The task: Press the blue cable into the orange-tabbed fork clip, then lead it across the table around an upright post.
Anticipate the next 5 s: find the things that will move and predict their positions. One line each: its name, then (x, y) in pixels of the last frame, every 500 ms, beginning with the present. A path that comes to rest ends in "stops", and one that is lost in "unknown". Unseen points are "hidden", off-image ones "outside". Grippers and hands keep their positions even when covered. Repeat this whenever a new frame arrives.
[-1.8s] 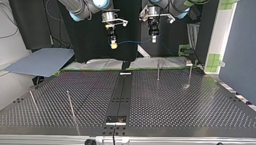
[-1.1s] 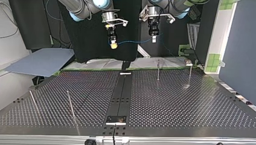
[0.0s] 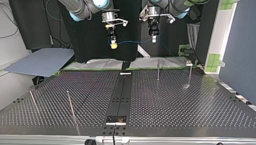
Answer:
robot's right gripper: (114, 46) (114, 46) (114, 46) (114, 46) (114, 46) (114, 46) (115, 43) (116, 41) (116, 41) (115, 44) (114, 54)

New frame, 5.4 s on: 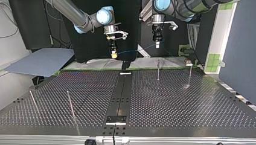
blue cable: (149, 47) (150, 51) (151, 55) (150, 60) (150, 61) (150, 62) (150, 61) (150, 60) (149, 63) stops
robot's left gripper: (158, 47) (160, 52) (162, 56) (167, 61) (166, 61) (165, 63) (165, 64) (164, 65) (168, 67) (169, 68) (172, 67)
robot's right gripper: (115, 56) (117, 59) (118, 60) (121, 64) (121, 64) (120, 64) (120, 65) (119, 65) (118, 69) (114, 71) (113, 70)

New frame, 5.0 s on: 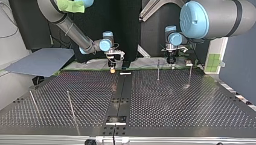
robot's left gripper: (172, 67) (169, 62) (165, 55) (163, 56) (162, 56) (162, 56) (159, 57) (153, 57) (149, 61) (149, 65) (150, 68)

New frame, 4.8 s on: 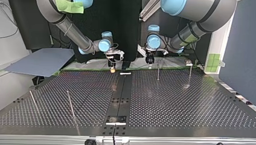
blue cable: (148, 65) (148, 65) (148, 65) (148, 65) (148, 66) (148, 69) (147, 72) (147, 76) (146, 79) (143, 85) (138, 90)
robot's left gripper: (149, 67) (150, 68) (151, 68) (151, 68) (151, 68) (150, 68) (147, 74) (147, 79) (148, 83) (145, 86) (139, 94)
robot's right gripper: (113, 70) (113, 70) (113, 70) (113, 70) (113, 70) (113, 73) (112, 77) (111, 81) (108, 89) (103, 98) (92, 108)

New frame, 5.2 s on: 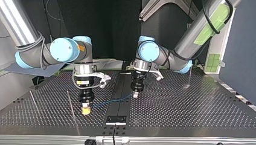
blue cable: (135, 93) (130, 96) (124, 99) (119, 102) (115, 102) (111, 98) (110, 96) (110, 95) (110, 93) (109, 94) (108, 95)
robot's left gripper: (136, 97) (128, 107) (124, 107) (117, 108) (115, 107) (109, 102) (109, 98) (109, 95) (110, 96) stops
robot's right gripper: (87, 109) (77, 111) (68, 112) (60, 113) (52, 111) (43, 108) (50, 100) (63, 87) (71, 77) (73, 71) (70, 67)

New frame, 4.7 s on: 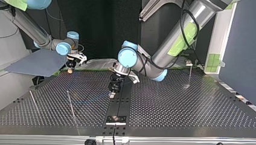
blue cable: (108, 95) (107, 94) (105, 93) (104, 92) (102, 89) (100, 87) (100, 86) (101, 86) (102, 85) stops
robot's left gripper: (112, 97) (111, 96) (108, 95) (109, 95) (106, 93) (99, 90) (93, 90) (86, 90) (78, 86) (77, 85) (75, 84)
robot's right gripper: (71, 70) (69, 65) (67, 65) (68, 60) (74, 52) (78, 45) (77, 47) (75, 51) (73, 55) (72, 58) (73, 58)

